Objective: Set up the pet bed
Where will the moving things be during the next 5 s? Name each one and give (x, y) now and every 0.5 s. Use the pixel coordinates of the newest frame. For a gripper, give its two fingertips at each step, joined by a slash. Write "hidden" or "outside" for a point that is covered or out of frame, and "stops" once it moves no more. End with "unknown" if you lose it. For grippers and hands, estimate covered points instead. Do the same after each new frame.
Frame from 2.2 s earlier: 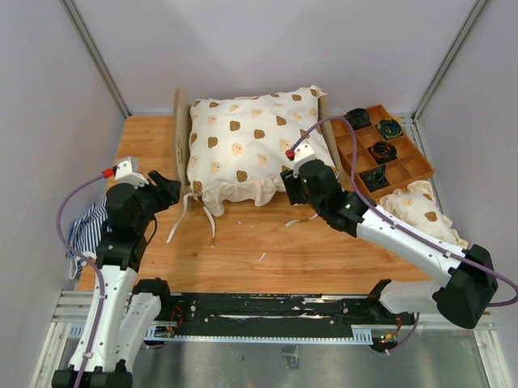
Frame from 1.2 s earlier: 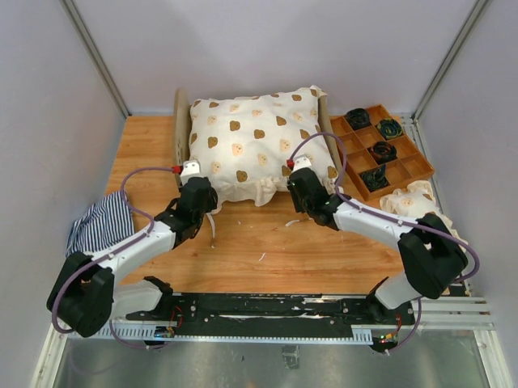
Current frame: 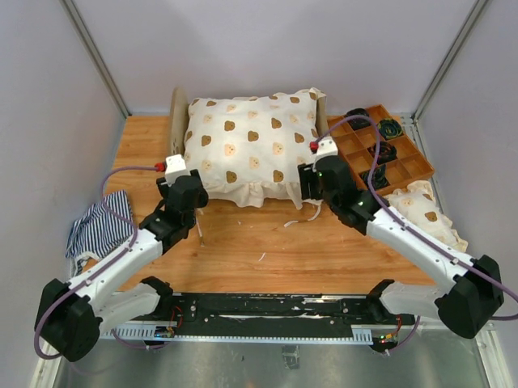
wooden pet bed frame: (253, 150) (253, 150) (252, 151) (247, 157) (240, 162) (240, 162) (240, 162) (240, 162) (240, 162) (249, 165) (262, 167)
large bear-print ruffled cushion: (254, 148) (254, 150) (253, 150) (249, 153) (242, 159) (242, 159) (242, 159) (242, 159) (242, 159) (251, 162) (263, 165)
robot's left gripper: (176, 189)/(196, 183) (167, 172)/(188, 166) (155, 169)/(167, 163) (149, 152)/(157, 146) (147, 138)/(165, 127) (200, 152)/(218, 150) (249, 184)/(266, 187) (296, 177)/(312, 183) (306, 183)/(319, 189) (301, 195)/(305, 197) (280, 224)/(281, 228)
robot's right gripper: (303, 182)/(322, 178) (327, 156)/(344, 154) (329, 165)/(332, 165) (318, 185)/(321, 186) (289, 208)/(299, 208) (322, 196)/(340, 193) (339, 195)/(359, 192) (352, 195)/(372, 193) stops

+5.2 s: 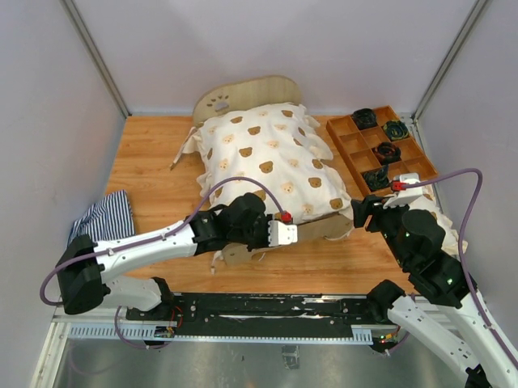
wooden pet bed frame: (268, 169) (279, 171) (281, 171) (278, 171) (266, 169) (252, 166) (238, 162) (233, 156) (227, 156) (227, 156) (232, 158)
large bear-print ruffled cushion: (269, 167) (280, 170) (282, 171) (278, 171) (264, 169) (248, 166) (233, 163) (228, 157) (224, 156) (224, 156) (229, 159)
robot's left gripper: (275, 236)/(275, 242) (259, 229)/(257, 241) (238, 197)/(256, 222) (204, 195)/(234, 194) (194, 212)/(218, 195) (183, 233)/(200, 211) (195, 230)/(205, 220) (190, 210)/(191, 209) (171, 207)/(182, 197) (173, 210)/(187, 198) (174, 212)/(188, 201)
robot's right gripper: (353, 199)/(374, 196) (351, 199)/(372, 196) (350, 220)/(368, 223) (340, 227)/(354, 228) (299, 231)/(310, 231) (259, 216)/(272, 215) (287, 216)/(302, 212) (285, 228)/(299, 221) (307, 177)/(330, 171) (300, 130)/(321, 122) (312, 126)/(314, 125)

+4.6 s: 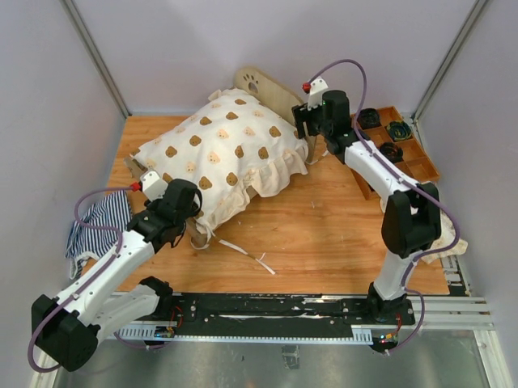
wooden pet bed frame: (227, 156) (234, 159) (241, 159) stops
large bear-print ruffled cushion: (224, 156) (231, 160) (237, 161) (237, 161) (237, 161) (237, 161) (237, 160) (237, 158) (237, 155) stops
robot's left gripper: (174, 210)/(187, 199) (174, 213)/(187, 202) (173, 205)/(195, 191) (171, 195)/(196, 190) (178, 200)/(201, 197) (161, 199)/(185, 191) (166, 197)/(188, 191) (191, 200)/(209, 203) (209, 209)/(221, 211) (213, 212)/(226, 214) (221, 210)/(229, 212)
robot's right gripper: (297, 123)/(316, 115) (319, 136)/(321, 135) (325, 148)/(339, 143) (291, 192)/(303, 186) (234, 244)/(243, 232) (203, 251)/(213, 241) (206, 235)/(206, 235) (214, 212)/(214, 212) (222, 196)/(222, 196) (225, 186)/(225, 186) (222, 185)/(222, 185)

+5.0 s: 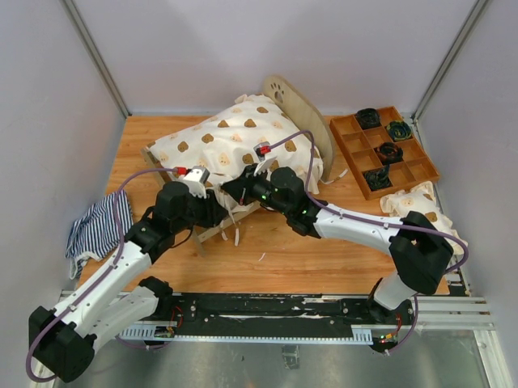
robot's left gripper: (222, 210)/(228, 211) (210, 191)/(210, 191) (205, 174)/(205, 174) (196, 179)/(196, 179) (193, 189)/(193, 189) (186, 204)/(190, 203) (174, 209)/(190, 202) (170, 220)/(184, 211) (173, 210)/(174, 209) (171, 203)/(172, 202) (169, 194)/(172, 192)
robot's right gripper: (222, 185)/(223, 185) (229, 180)/(229, 180) (229, 182)/(229, 182) (228, 182)/(228, 182) (227, 182)/(228, 182) (226, 184)/(226, 184) (228, 191)/(230, 191) (231, 196)/(235, 194) (248, 207)/(256, 202) (217, 256)/(220, 244) (193, 247)/(196, 238)

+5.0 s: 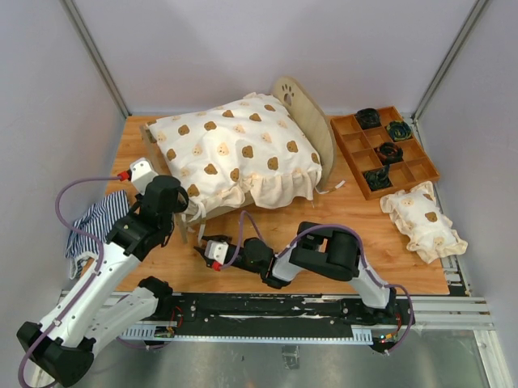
robot's left gripper: (169, 193)/(172, 192) (170, 193)/(172, 191) (170, 193)/(172, 191) (171, 194)/(173, 192) (170, 192)/(172, 190) (175, 189)/(177, 187) (174, 189)/(187, 180) (173, 208)/(189, 197) (173, 216)/(188, 205) (174, 221)/(187, 211) (182, 225)/(195, 215)
robot's right gripper: (194, 247)/(196, 238) (204, 258)/(207, 247) (188, 250)/(193, 237) (185, 237)/(190, 224) (199, 243)/(199, 243) (203, 258)/(203, 258) (204, 258)/(204, 258) (215, 262)/(217, 257) (218, 251)/(223, 240) (221, 248)/(221, 247) (205, 242)/(205, 242)

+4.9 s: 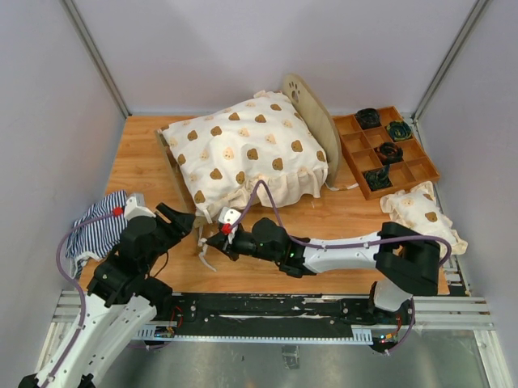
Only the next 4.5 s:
robot's left gripper: (180, 224)/(193, 214) (187, 233)/(200, 221) (195, 227)/(195, 227) (188, 223)/(188, 223) (184, 221)/(184, 221) (174, 219)/(174, 219) (185, 222)/(194, 216) (191, 218)/(201, 211) (207, 224)/(210, 218) (207, 215)/(207, 215)
robot's right gripper: (206, 241)/(206, 241) (200, 232)/(200, 231) (196, 242)/(199, 234) (205, 269)/(210, 259) (209, 266)/(210, 264) (220, 231)/(220, 231) (203, 217)/(203, 217) (203, 224)/(203, 224) (203, 230)/(203, 230) (211, 246)/(211, 245)

